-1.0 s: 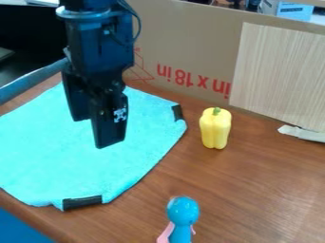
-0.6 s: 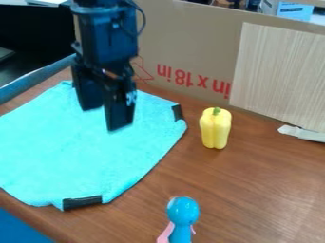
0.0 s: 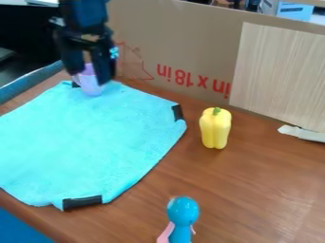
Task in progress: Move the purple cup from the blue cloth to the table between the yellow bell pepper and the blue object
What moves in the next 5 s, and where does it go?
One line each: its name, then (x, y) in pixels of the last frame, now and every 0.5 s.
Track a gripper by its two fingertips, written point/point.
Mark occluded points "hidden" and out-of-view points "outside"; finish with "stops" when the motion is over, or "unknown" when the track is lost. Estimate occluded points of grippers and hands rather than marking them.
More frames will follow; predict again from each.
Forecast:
purple cup: (91, 79) (91, 79) (91, 79) (91, 79) (91, 79) (92, 79) (99, 80) (113, 78) (146, 85) (174, 124) (198, 152)
black robot gripper: (76, 73)/(105, 83) (49, 72)/(79, 80) (37, 63)/(67, 64) (41, 62)/(71, 59) (56, 66)/(84, 61) (72, 77)/(97, 72) (84, 87)/(104, 78) (98, 76)/(106, 73) (128, 79)/(135, 79) (157, 113)/(164, 114) (179, 138)/(187, 140)

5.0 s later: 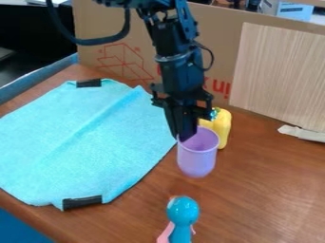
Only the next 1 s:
purple cup: (198, 152) (194, 165) (192, 168)
black robot gripper: (179, 138)/(187, 140) (175, 149)/(184, 153) (174, 153)/(184, 155)

